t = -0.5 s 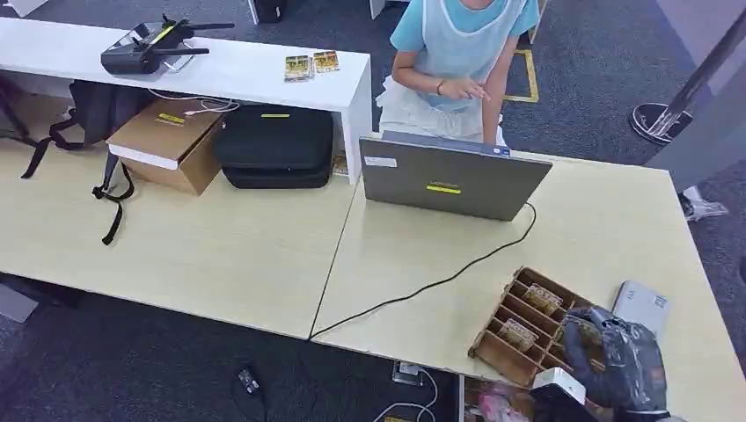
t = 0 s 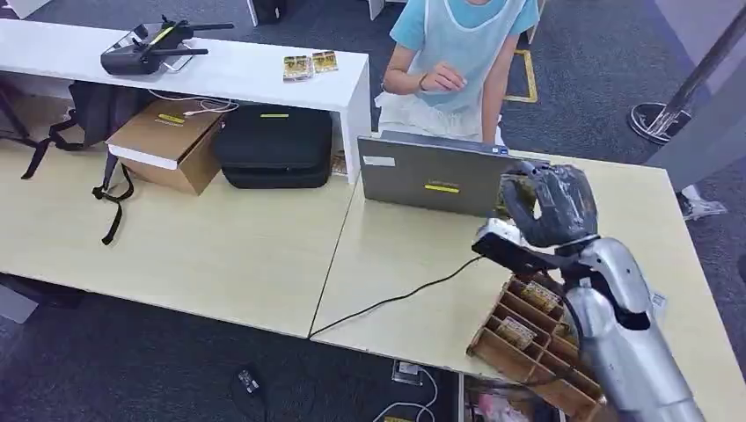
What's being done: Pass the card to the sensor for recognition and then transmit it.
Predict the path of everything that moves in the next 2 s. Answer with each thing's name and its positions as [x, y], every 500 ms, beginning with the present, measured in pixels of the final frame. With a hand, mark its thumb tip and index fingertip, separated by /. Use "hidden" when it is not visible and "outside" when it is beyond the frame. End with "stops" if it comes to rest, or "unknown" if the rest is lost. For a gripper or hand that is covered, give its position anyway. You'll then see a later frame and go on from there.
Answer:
small yellow card pack: [515, 198] [463, 82] [454, 87] [458, 88] hidden
robot hand: [508, 187]/[507, 175] [451, 82]/[452, 64] [446, 91]/[444, 71] [432, 97]/[446, 42] [472, 86]/[522, 11]
human hand on the left: [450, 89]/[464, 85] [445, 77]/[452, 87] [442, 84]/[449, 96] [451, 84]/[456, 96] [439, 122]/[450, 134]

